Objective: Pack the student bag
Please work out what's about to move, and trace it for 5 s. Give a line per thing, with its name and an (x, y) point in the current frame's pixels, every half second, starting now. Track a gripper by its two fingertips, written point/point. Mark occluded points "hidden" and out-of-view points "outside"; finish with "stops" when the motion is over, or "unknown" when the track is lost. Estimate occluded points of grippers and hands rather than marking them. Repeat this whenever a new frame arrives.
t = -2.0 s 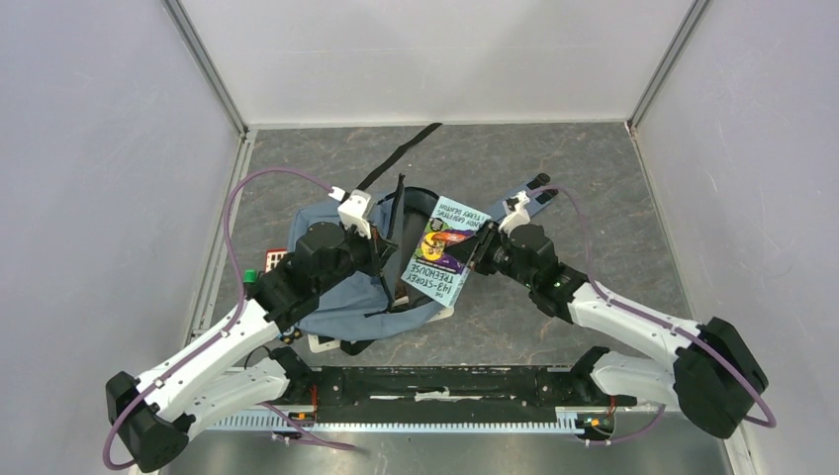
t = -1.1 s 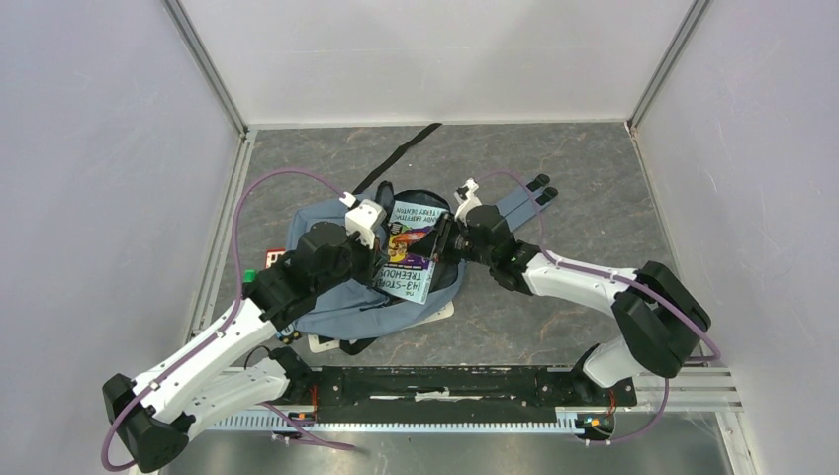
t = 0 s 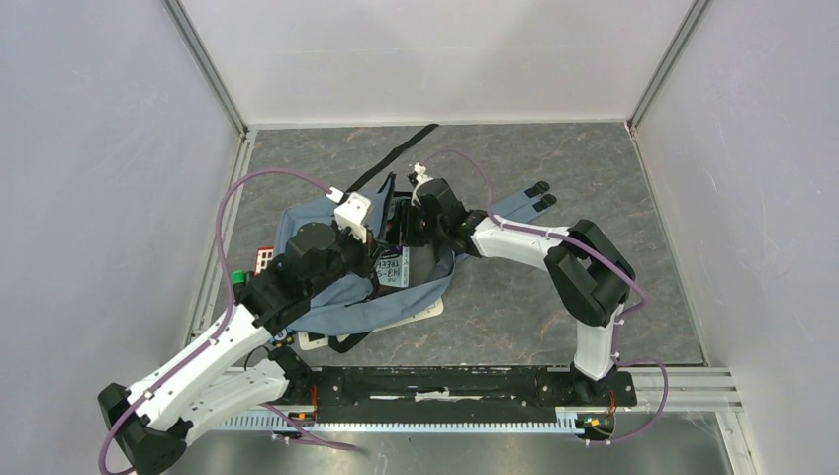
robot's left gripper: (386, 242)/(386, 242) (384, 241)/(384, 241) (390, 243)/(390, 243) (385, 241)/(385, 241) (379, 239)/(379, 239) (379, 239)/(379, 239) (380, 241)/(391, 246) (353, 231)/(388, 242) (340, 226)/(374, 232) (325, 243)/(356, 237) (338, 250)/(360, 245)
robot's right gripper: (387, 239)/(393, 239) (391, 234)/(396, 234) (370, 246)/(376, 246) (368, 260)/(386, 258) (390, 265)/(410, 262) (378, 256)/(384, 255) (408, 262)/(417, 261) (464, 254)/(489, 246) (411, 286)/(431, 258) (350, 323)/(359, 293) (352, 307)/(354, 299)

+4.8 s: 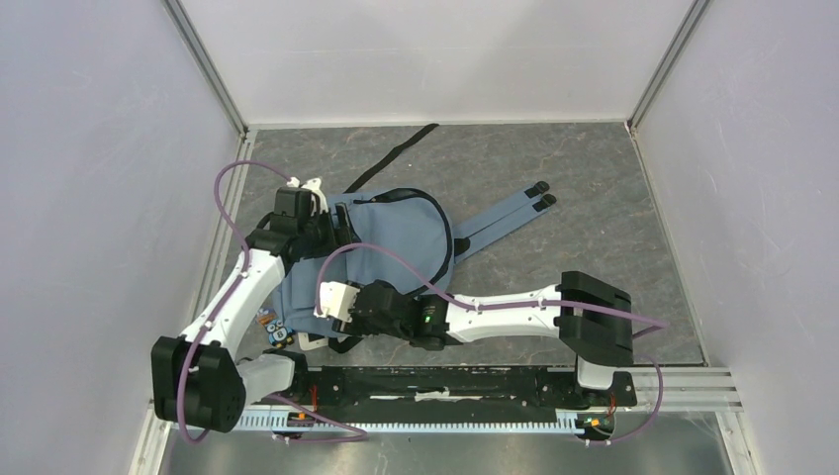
robot's left gripper: (332, 248)/(360, 242) (353, 251)/(353, 251) (354, 251)/(354, 251) (353, 251)/(353, 251) (343, 250)/(372, 248) (384, 256)/(413, 275) (407, 281)/(422, 295) (416, 287)/(416, 287) (407, 293)/(407, 293) (386, 284)/(412, 298) (400, 264)/(434, 277)
robot's right gripper: (348, 317)/(354, 296) (360, 305)/(360, 305) (398, 293)/(398, 293) (422, 274)/(422, 274) (438, 264)/(438, 264) (438, 265)/(438, 265) (440, 268)/(440, 268) (450, 259)/(450, 259) (459, 218)/(459, 218) (436, 285)/(460, 261) (458, 254)/(488, 249)

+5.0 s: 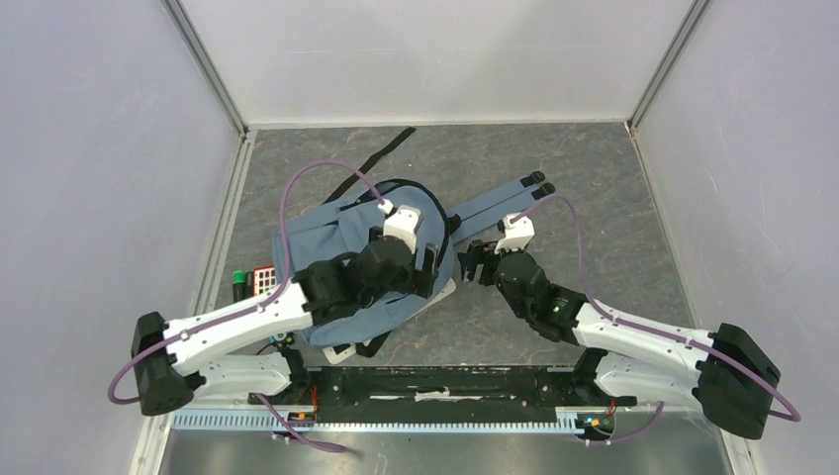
robot's left gripper: (401, 260)/(435, 271) (411, 240)/(447, 249) (419, 242)/(447, 250) (404, 239)/(421, 243) (413, 245)/(427, 247) (418, 253)/(446, 259) (380, 249)/(415, 256) (360, 277)/(393, 285) (363, 285)/(395, 294) (372, 291)/(404, 301) (388, 287)/(419, 302)
robot's right gripper: (459, 253)/(491, 248) (463, 248)/(497, 245) (459, 247)/(494, 243) (432, 235)/(465, 228) (454, 228)/(454, 228) (458, 231)/(460, 231) (432, 238)/(461, 218) (402, 276)/(418, 249) (413, 277)/(421, 265) (418, 275)/(418, 275) (436, 264)/(436, 264)

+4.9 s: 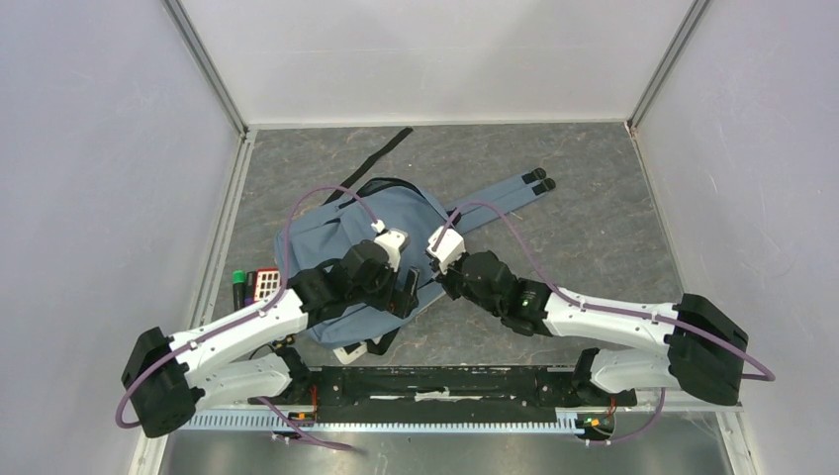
robot's left gripper: (386, 288)/(417, 302) (401, 280)/(431, 300) (405, 269)/(436, 291) (404, 271)/(434, 292) (413, 271)/(443, 293) (433, 269)/(450, 282) (439, 270)/(439, 270) (435, 281)/(435, 281) (436, 290)/(436, 290) (413, 251)/(447, 261) (430, 239)/(460, 240)
robot's right gripper: (434, 266)/(434, 266) (446, 252)/(446, 252) (447, 251)/(447, 251) (449, 249)/(449, 249) (448, 249)/(448, 249) (451, 248)/(451, 248) (450, 233)/(450, 233) (455, 206)/(455, 206) (436, 187)/(436, 187) (432, 188)/(432, 188) (438, 192)/(438, 192)

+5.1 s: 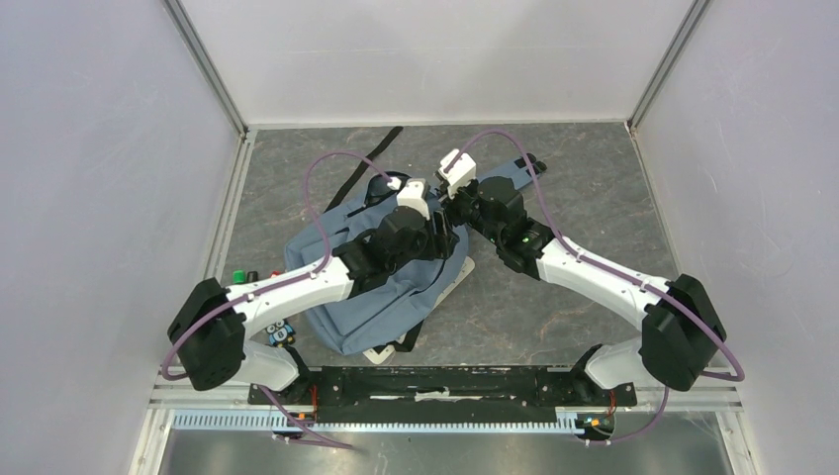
blue backpack: (376, 262) (376, 266) (377, 274) (379, 277) stops
robot's left gripper: (436, 236)/(457, 237) (441, 245)/(441, 245) (436, 266)/(436, 266) (441, 283)/(441, 283) (423, 268)/(449, 292) (401, 216)/(432, 224) (398, 209)/(428, 211) (411, 191)/(438, 185) (424, 190)/(433, 186) (424, 191)/(424, 191) (408, 197)/(408, 197)
robot's right gripper: (438, 192)/(438, 192) (434, 188)/(434, 188) (414, 192)/(414, 192) (402, 191)/(402, 191) (408, 186)/(408, 186) (420, 186)/(421, 185) (446, 194)/(467, 184) (438, 215)/(464, 198) (435, 227)/(458, 211) (450, 224)/(450, 224) (462, 226)/(462, 226)

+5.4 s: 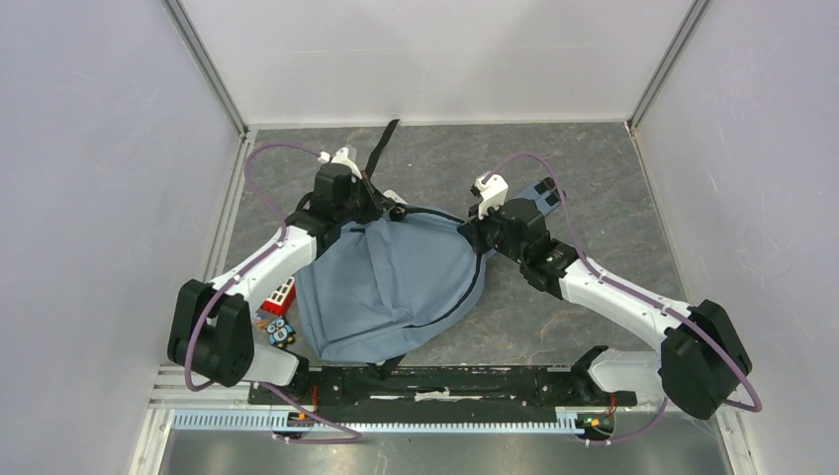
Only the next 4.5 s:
blue backpack: (387, 282) (387, 282) (384, 281) (375, 265) (428, 211) (441, 192) (457, 202) (460, 198) (462, 201) (465, 213)
robot's left gripper: (390, 202)/(390, 202) (380, 206)/(380, 206) (374, 200)/(374, 200) (316, 175)/(316, 175) (325, 161)/(325, 161) (364, 146)/(364, 146) (376, 178)/(376, 178) (348, 214)/(372, 214) (374, 218)/(396, 227) (368, 219)/(389, 233)
robot's right gripper: (463, 226)/(463, 226) (461, 227)/(461, 227) (452, 228)/(452, 228) (421, 196)/(421, 196) (429, 135)/(429, 135) (457, 103)/(457, 103) (474, 135)/(474, 135) (488, 128)/(488, 128) (481, 123)/(481, 123) (467, 132)/(467, 132)

